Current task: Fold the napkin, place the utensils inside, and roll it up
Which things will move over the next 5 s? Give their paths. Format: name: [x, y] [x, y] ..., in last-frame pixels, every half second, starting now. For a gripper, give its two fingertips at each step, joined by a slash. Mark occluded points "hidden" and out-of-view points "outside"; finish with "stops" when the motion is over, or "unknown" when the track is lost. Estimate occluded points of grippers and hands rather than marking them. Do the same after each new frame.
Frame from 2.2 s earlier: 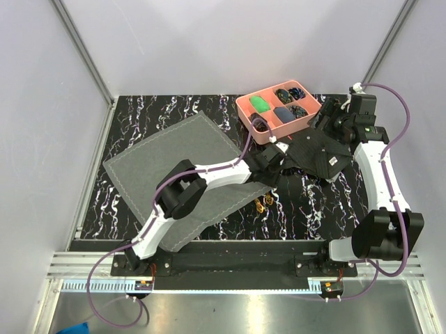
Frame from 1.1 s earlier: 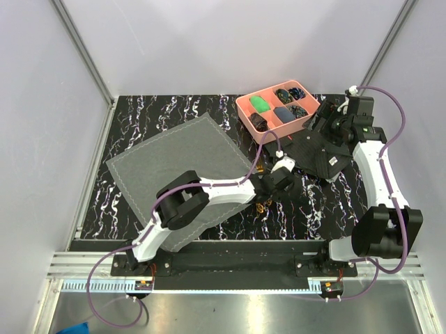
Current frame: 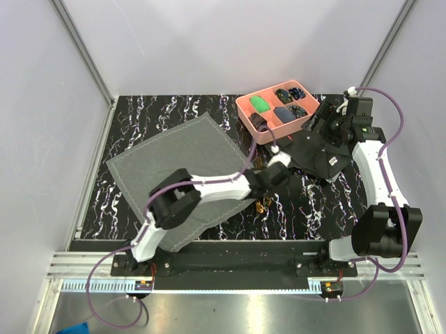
grey cloth napkin: [187, 181] [177, 178] [165, 177] [158, 176] [155, 175] stops
robot's left gripper: [269, 185]/[269, 185] [197, 145]/[197, 145] [139, 150]/[139, 150] [121, 151]/[121, 151] [115, 149]/[115, 149] [111, 146]/[111, 146] [108, 145]/[108, 145] [105, 146]/[107, 145] [92, 144]/[113, 133] [110, 140]/[134, 131] [116, 137]/[139, 128]
robot's right gripper: [303, 125]/[321, 136] [302, 125]/[320, 136] [301, 124]/[319, 135] [300, 127]/[318, 138] [300, 127]/[317, 138] [300, 128]/[317, 138] [300, 128]/[317, 139] [299, 129]/[317, 140] [248, 144]/[266, 150] [201, 149]/[215, 154] [199, 149]/[211, 154]

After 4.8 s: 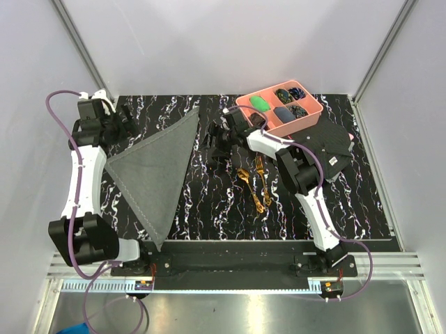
grey cloth napkin: [153, 174] [153, 174] [153, 174] [153, 174] [173, 163] [191, 153] stops
pink compartment tray: [279, 111] [279, 111] [279, 111] [279, 111] [285, 109] [291, 107] stops
robot's left gripper: [116, 138]/[139, 129] [117, 136]/[140, 127] [119, 135]/[141, 126] [121, 135]/[143, 126] [131, 135]/[153, 127] [163, 162]/[182, 154] [175, 162]/[192, 151] [173, 155]/[190, 146] [162, 156]/[180, 147] stops
robot's right gripper: [199, 149]/[211, 155] [196, 147]/[208, 152] [185, 152]/[193, 155] [187, 152]/[190, 154] [195, 148]/[195, 148] [217, 125]/[225, 130] [206, 144]/[219, 147] [188, 197]/[201, 199] [187, 203]/[201, 204] [181, 212]/[195, 210] [186, 217]/[200, 215]

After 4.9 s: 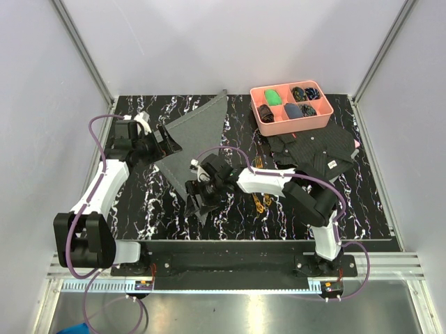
gold fork: [263, 180] [263, 180] [263, 180] [263, 180] [263, 180] [263, 180] [252, 171] [225, 157] [206, 147] [202, 147] [200, 148]
robot's left gripper: [163, 157]/[181, 148] [163, 157]/[181, 149] [157, 135]/[176, 128] [152, 143]/[173, 137] [154, 145]/[174, 138] [154, 145]/[174, 138] [154, 145]/[174, 138] [155, 144]/[174, 137] [152, 145]/[171, 137] stops
robot's right gripper: [186, 216]/[200, 214] [187, 215]/[202, 212] [238, 166]/[257, 166] [262, 176]/[274, 175] [260, 177]/[270, 176] [262, 178]/[262, 178] [257, 161]/[257, 161] [218, 140]/[218, 140] [208, 145]/[208, 145] [202, 143]/[202, 143] [194, 143]/[202, 145]

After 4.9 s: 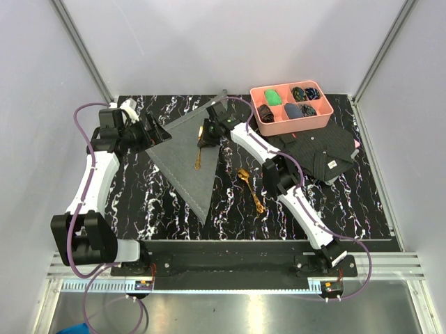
gold spoon: [250, 189] [250, 189] [250, 189] [250, 189] [243, 188] [223, 141] [218, 138] [218, 141] [211, 141] [204, 142] [208, 144]
robot's left gripper: [152, 145]/[170, 136] [152, 144]/[170, 136] [160, 146]/[178, 139] [170, 149]/[188, 146] [185, 158]/[199, 157] [196, 157]/[206, 159] [213, 164]/[218, 166] [223, 162]/[224, 162] [207, 156]/[207, 156] [195, 168]/[195, 168] [203, 170]/[203, 170]
robot's right gripper: [198, 144]/[201, 146] [196, 135]/[212, 136] [240, 184]/[258, 183] [240, 185]/[254, 182] [240, 182]/[240, 182] [220, 132]/[220, 132] [216, 130]/[216, 130] [216, 133]/[216, 133] [216, 135]/[225, 138] [201, 137]/[214, 141] [200, 149]/[204, 151]

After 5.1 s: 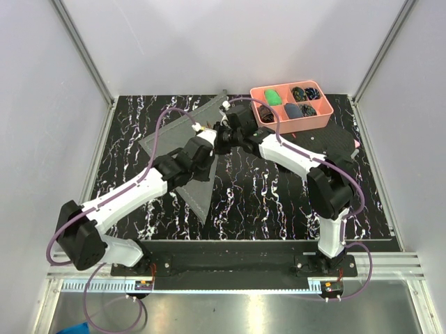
robot's left gripper: [201, 170]/[207, 171] [188, 163]/[207, 165] [204, 163]/[215, 162] [209, 155]/[220, 156] [211, 160]/[214, 160] [209, 163]/[211, 163] [206, 160]/[208, 160] [209, 161]/[211, 160] [209, 160]/[211, 160] [206, 161]/[216, 160] [183, 142]/[204, 141]
robot's right gripper: [201, 151]/[202, 151] [206, 142]/[206, 142] [200, 139]/[200, 139] [200, 143]/[200, 143] [199, 144]/[199, 144] [199, 144]/[204, 147] [217, 159]/[226, 164] [229, 158]/[237, 164] [229, 161]/[238, 166] [229, 161]/[238, 166] [225, 169]/[237, 170]

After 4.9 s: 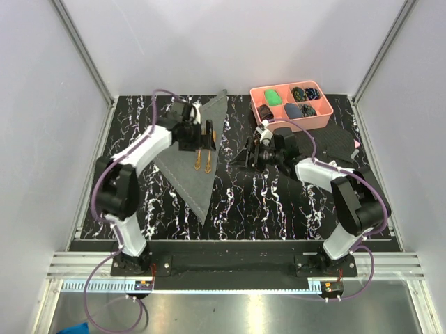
gold fork: [200, 148] [200, 148] [200, 148] [200, 148] [200, 148] [200, 148] [201, 158] hidden [201, 161] stops
gold spoon: [210, 150] [210, 150] [210, 150] [210, 150] [210, 150] [210, 150] [210, 160] [210, 164] [210, 164] hidden hidden
robot's left gripper: [195, 149]/[214, 148] [142, 146]/[165, 141] [142, 155]/[164, 149] [144, 155]/[165, 150] [146, 156]/[167, 151] [146, 156]/[168, 151] [146, 156]/[167, 151] [139, 156]/[161, 150] [140, 156]/[162, 150] [145, 159]/[166, 153] [151, 162]/[172, 156]
robot's right gripper: [229, 164]/[239, 168] [197, 212]/[207, 198] [197, 231]/[207, 215] [194, 229]/[204, 212] [198, 232]/[205, 219] [201, 226]/[204, 220] [199, 234]/[199, 234] [196, 198]/[196, 198] [208, 163]/[208, 163] [217, 147]/[217, 147] [215, 150]/[223, 144]

